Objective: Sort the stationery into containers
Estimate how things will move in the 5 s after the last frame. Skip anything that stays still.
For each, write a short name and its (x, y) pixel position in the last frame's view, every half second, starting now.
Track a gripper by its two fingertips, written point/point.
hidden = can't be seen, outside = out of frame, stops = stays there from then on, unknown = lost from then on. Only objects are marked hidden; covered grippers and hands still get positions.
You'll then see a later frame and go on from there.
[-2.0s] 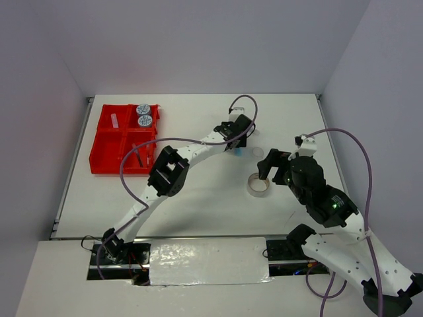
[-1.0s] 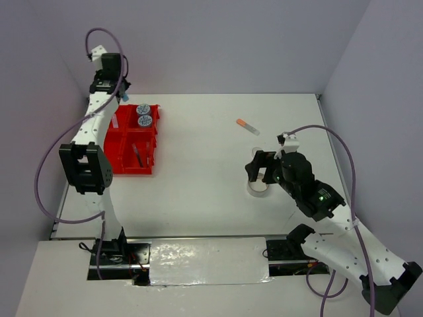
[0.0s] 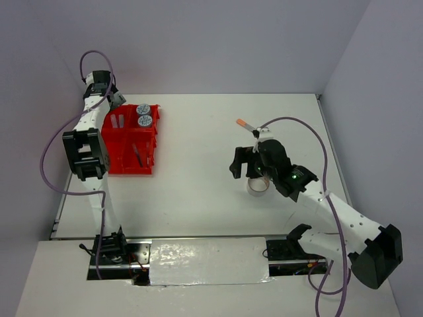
orange-capped highlighter: (248, 127) (248, 127) (248, 127) (248, 127) (247, 127) (237, 126) (203, 126) (186, 131) (155, 114) (117, 110) (119, 116)
robot's left gripper: (103, 114)/(119, 104) (105, 112)/(123, 96) (131, 122)/(151, 110) (136, 125)/(156, 113) (134, 123)/(154, 112) (140, 120)/(158, 109) (178, 120)/(194, 114) (187, 116)/(191, 115) (129, 89)/(134, 87) (99, 94)/(104, 91) (94, 102)/(114, 93)
robot's right gripper: (231, 166)/(252, 164) (233, 116)/(253, 115) (240, 131)/(256, 124) (244, 130)/(254, 125) (247, 133)/(254, 130) (246, 135)/(250, 134) (196, 135)/(200, 134) (188, 140)/(191, 138) (212, 138)/(228, 136) (208, 155)/(221, 150) (206, 157)/(219, 151)

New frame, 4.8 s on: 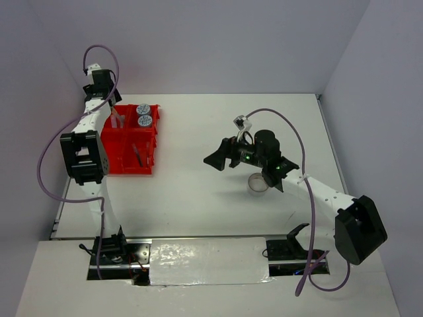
large tape roll: (258, 184) (258, 184) (258, 184) (255, 181) (216, 171) (167, 160) (117, 149) (105, 147) (108, 149) hidden (107, 147)
robot's left gripper: (98, 104)/(113, 98) (134, 86)/(156, 77) (235, 169)/(254, 177) (242, 173)/(252, 177) (211, 153)/(212, 153) (110, 150)/(111, 149) (93, 153)/(96, 150) (95, 161)/(106, 147) (103, 153)/(113, 141) (167, 116)/(187, 112) (246, 137)/(257, 143)
robot's right gripper: (205, 159)/(217, 152) (232, 144)/(251, 140) (284, 146)/(308, 150) (277, 151)/(302, 153) (274, 150)/(300, 151) (254, 152)/(278, 150) (247, 155)/(270, 152) (245, 156)/(267, 152) (244, 156)/(266, 152) (258, 149)/(282, 149) (271, 147)/(296, 150)

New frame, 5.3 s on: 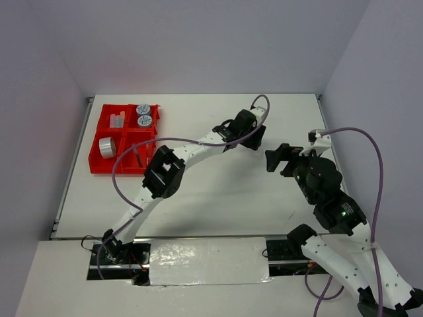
small clear tape roll: (258, 153) (255, 153) (216, 142) hidden hidden (119, 131) (120, 134) hidden hidden hidden hidden
robot's left gripper: (249, 139)/(261, 145) (252, 148)/(256, 150) (217, 140)/(217, 140) (113, 131)/(113, 131) (97, 133)/(97, 133) (109, 132)/(109, 132) (111, 135)/(114, 133) (107, 139)/(112, 135) (104, 131)/(120, 120) (102, 148)/(125, 139) (90, 173)/(115, 165)
robot's right gripper: (266, 149)/(290, 150) (264, 152)/(288, 152) (260, 154)/(283, 153) (244, 154)/(265, 152) (238, 159)/(258, 155) (236, 159)/(255, 155) (235, 161)/(254, 156) (234, 161)/(254, 156) (234, 162)/(253, 156) (256, 150)/(280, 147) (282, 160)/(307, 157)

